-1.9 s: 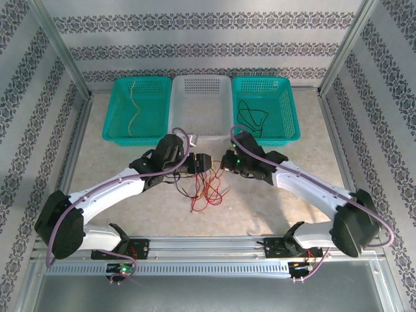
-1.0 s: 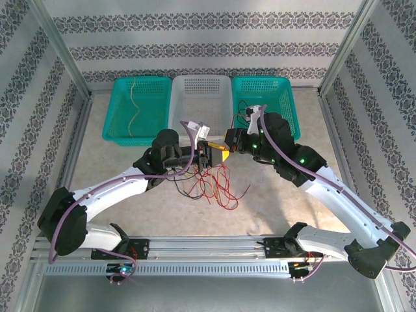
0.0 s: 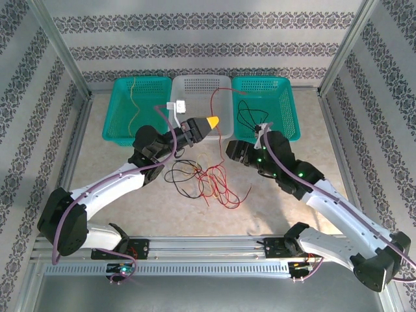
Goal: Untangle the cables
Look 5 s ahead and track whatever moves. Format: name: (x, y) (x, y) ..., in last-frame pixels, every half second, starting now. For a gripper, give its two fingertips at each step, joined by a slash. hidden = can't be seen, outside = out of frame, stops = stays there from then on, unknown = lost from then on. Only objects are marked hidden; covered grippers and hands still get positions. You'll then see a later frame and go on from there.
red cable: (221, 130) (214, 114) (203, 99) (191, 86) (185, 83) (186, 82) (193, 95) (202, 109) stops
red cable: (214, 181) (213, 181) (213, 181) (214, 179) (214, 179) (214, 179) (214, 179) (214, 179) (214, 178) (214, 175) (214, 169)
yellow cable: (204, 175) (205, 174) (205, 172) (204, 168) (204, 167) (204, 167) (204, 167) (204, 167) (205, 167) stops
robot's left gripper: (217, 119)/(217, 119) (211, 103)/(211, 103) (189, 81)/(189, 81) (186, 62)/(186, 62) (187, 61)/(187, 61) (186, 36)/(186, 36) (190, 80)/(201, 80) (178, 90)/(189, 89) (171, 138)/(177, 137) (170, 142)/(178, 141) (192, 137)/(200, 138)
robot's right gripper: (228, 146)/(242, 150) (216, 155)/(226, 160) (217, 172)/(226, 176) (228, 166)/(237, 171) (233, 167)/(241, 172) (233, 168)/(242, 173) (233, 170)/(243, 175) (233, 172)/(244, 176) (226, 174)/(235, 176) (226, 174)/(227, 174) (224, 159)/(224, 159)

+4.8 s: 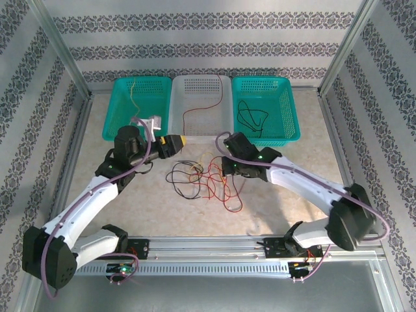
red cable: (214, 174) (215, 163) (216, 152) (218, 142) (215, 131) (212, 120) (199, 104) (193, 95) (196, 120) (197, 125) (197, 125)
robot's left gripper: (177, 140)/(185, 139) (204, 135)/(211, 138) (209, 134)/(211, 135) (211, 121)/(211, 121) (206, 107)/(206, 108) (198, 102)/(198, 102) (175, 87)/(175, 87) (184, 73)/(184, 73) (184, 82)/(196, 80) (171, 106)/(184, 105) (172, 129)/(179, 128)
robot's right gripper: (226, 166)/(227, 166) (223, 146)/(223, 146) (223, 139)/(224, 139) (222, 141)/(225, 140) (214, 153)/(223, 152) (224, 158)/(230, 159) (237, 164)/(246, 167) (241, 167)/(251, 171) (238, 168)/(248, 171) (227, 170)/(237, 172) (226, 181)/(233, 181)

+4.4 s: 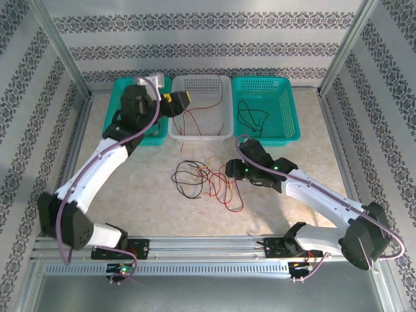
red cable: (225, 191) (225, 191) (225, 191) (225, 191) (225, 191) (225, 190) (226, 189) (220, 175) (214, 160) (216, 147) (216, 136)
robot's left gripper: (175, 96)/(188, 94) (169, 128)/(178, 127) (190, 146)/(194, 145) (209, 168)/(215, 167) (209, 181)/(216, 181) (205, 186)/(212, 185) (211, 183)/(212, 183) (207, 162)/(207, 162) (203, 145)/(203, 145) (207, 136)/(207, 137) (203, 123)/(203, 123)
robot's right gripper: (229, 169)/(239, 171) (227, 181)/(233, 181) (229, 176)/(230, 176) (231, 178)/(232, 178) (231, 177)/(233, 177) (233, 176)/(236, 176) (234, 174)/(238, 174) (222, 161)/(233, 163) (223, 153)/(235, 155) (218, 150)/(228, 151) (217, 154)/(228, 155)

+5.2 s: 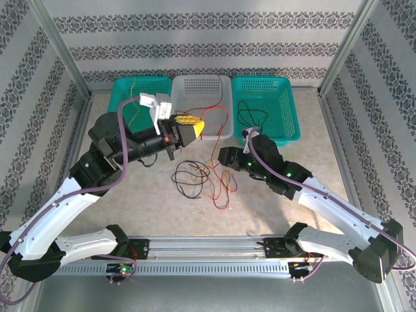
red cable: (215, 132) (207, 114) (179, 68) (192, 99) (198, 125) stops
red cable: (220, 187) (220, 187) (220, 187) (220, 187) (220, 187) (219, 181) (217, 167) (214, 153) (209, 157) (204, 174) (204, 162)
yellow cable: (214, 173) (214, 173) (214, 173) (214, 173) (214, 173) (214, 170) (213, 162) (212, 154) (212, 149) (213, 144) (215, 136)
black cable: (190, 179) (190, 179) (190, 179) (190, 179) (190, 179) (189, 178) (188, 175) (187, 172) (192, 169) (203, 167) (206, 155)
robot's left gripper: (203, 122)/(203, 122) (192, 101)/(192, 101) (167, 61)/(167, 61) (182, 75)/(191, 73) (176, 93)/(192, 89) (178, 132)/(186, 131) (183, 141)/(190, 139) (195, 147)/(202, 146) (200, 147)/(210, 146) stops
robot's right gripper: (220, 152)/(232, 154) (230, 150)/(241, 155) (234, 160)/(244, 164) (236, 160)/(246, 165) (235, 163)/(245, 166) (225, 179)/(235, 181) (224, 182)/(228, 183) (218, 166)/(219, 166) (217, 154)/(217, 154) (219, 147)/(220, 147) (224, 137)/(224, 137)

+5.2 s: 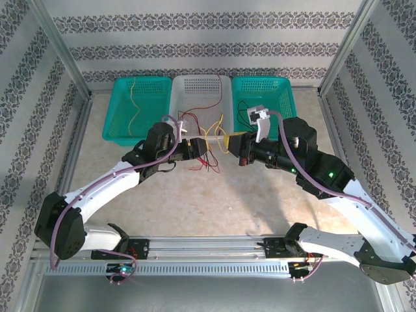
red cable: (205, 162) (205, 175) (204, 172) (204, 174) (204, 175) (203, 176) (202, 178) (200, 181) (201, 184) stops
yellow cable: (215, 135) (216, 141) (215, 140) (215, 141) (215, 142) (215, 143) (220, 144) (225, 145) (222, 144) (224, 145) (225, 141)
black cable: (206, 155) (208, 168) (205, 165) (206, 167) (206, 169) (207, 171) (205, 172) (201, 173) (200, 177) (203, 179) (204, 178)
robot's left gripper: (197, 147)/(207, 145) (187, 136)/(200, 138) (194, 145)/(204, 144) (196, 146)/(204, 145) (198, 146)/(204, 144) (200, 145)/(202, 145) (182, 155)/(182, 155) (184, 168)/(189, 164) (181, 151)/(192, 147) (207, 147)/(212, 148) (221, 151)/(221, 151)
robot's right gripper: (225, 138)/(225, 138) (228, 141)/(228, 141) (226, 142)/(226, 141) (224, 143)/(224, 143) (224, 143)/(224, 143) (224, 143)/(224, 143) (237, 142)/(237, 142) (238, 138)/(238, 137) (234, 137)/(234, 137) (237, 136)/(237, 136) (237, 135)/(237, 135)

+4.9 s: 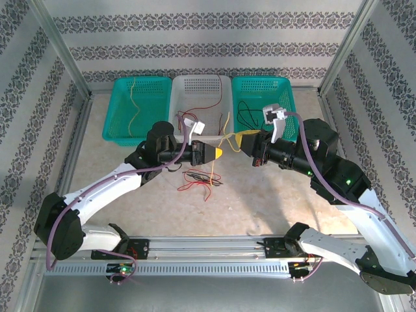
yellow cable: (225, 144) (225, 130) (222, 123) (217, 119) (215, 116) (214, 118) (209, 122) (202, 106) (197, 93) (174, 80) (139, 63)
black cable: (202, 178) (213, 179) (217, 178) (219, 177) (220, 177) (212, 175) (198, 171) (205, 168) (203, 160) (202, 164) (211, 177)
robot's left gripper: (220, 151)/(222, 152) (223, 139)/(223, 139) (222, 119)/(222, 119) (219, 121)/(219, 121) (217, 123)/(217, 123) (200, 121)/(200, 121) (190, 122)/(190, 122) (191, 109)/(191, 109) (185, 102)/(185, 102) (168, 82)/(168, 82) (122, 66)/(122, 66)
robot's right gripper: (237, 136)/(237, 136) (238, 133)/(242, 132) (246, 132)/(264, 128) (215, 114)/(231, 109) (209, 92)/(215, 91) (228, 103)/(228, 103) (252, 128)/(255, 127) (215, 167)/(230, 162) (204, 159)/(214, 157) (210, 170)/(210, 170) (216, 173)/(228, 172)

